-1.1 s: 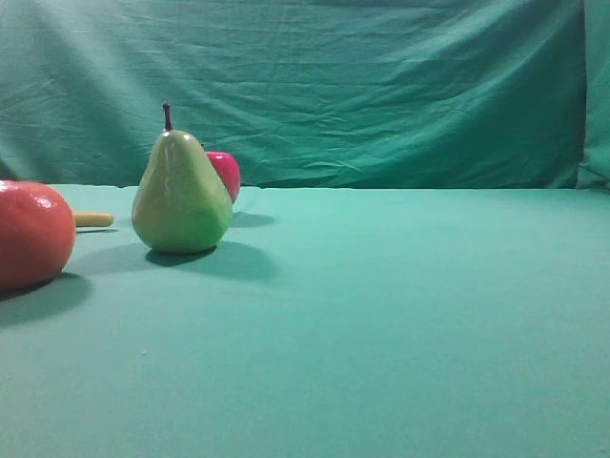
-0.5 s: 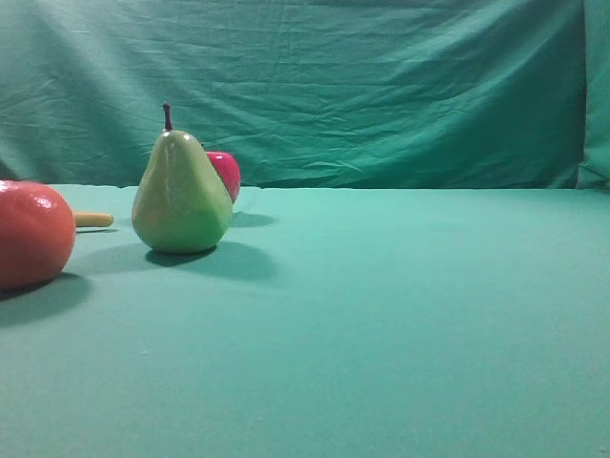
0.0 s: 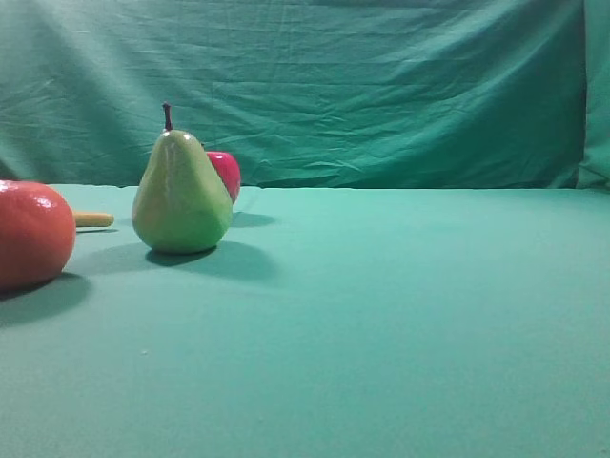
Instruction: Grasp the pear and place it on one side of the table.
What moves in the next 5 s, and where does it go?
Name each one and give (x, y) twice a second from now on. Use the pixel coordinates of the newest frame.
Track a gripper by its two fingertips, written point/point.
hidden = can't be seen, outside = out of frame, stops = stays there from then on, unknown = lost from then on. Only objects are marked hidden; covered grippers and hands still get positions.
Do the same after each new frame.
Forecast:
green pear: (182, 195) (182, 195) (182, 195) (182, 195) (182, 195) (189, 182) (361, 113) (500, 99) (530, 147) (559, 194) (559, 194)
black robot gripper: outside outside outside (260, 36)/(356, 47) (179, 107)/(278, 104) (143, 170)/(229, 150) (322, 117)/(397, 97) (458, 88)/(536, 73) (484, 118)/(570, 107) (508, 147)/(601, 138) outside

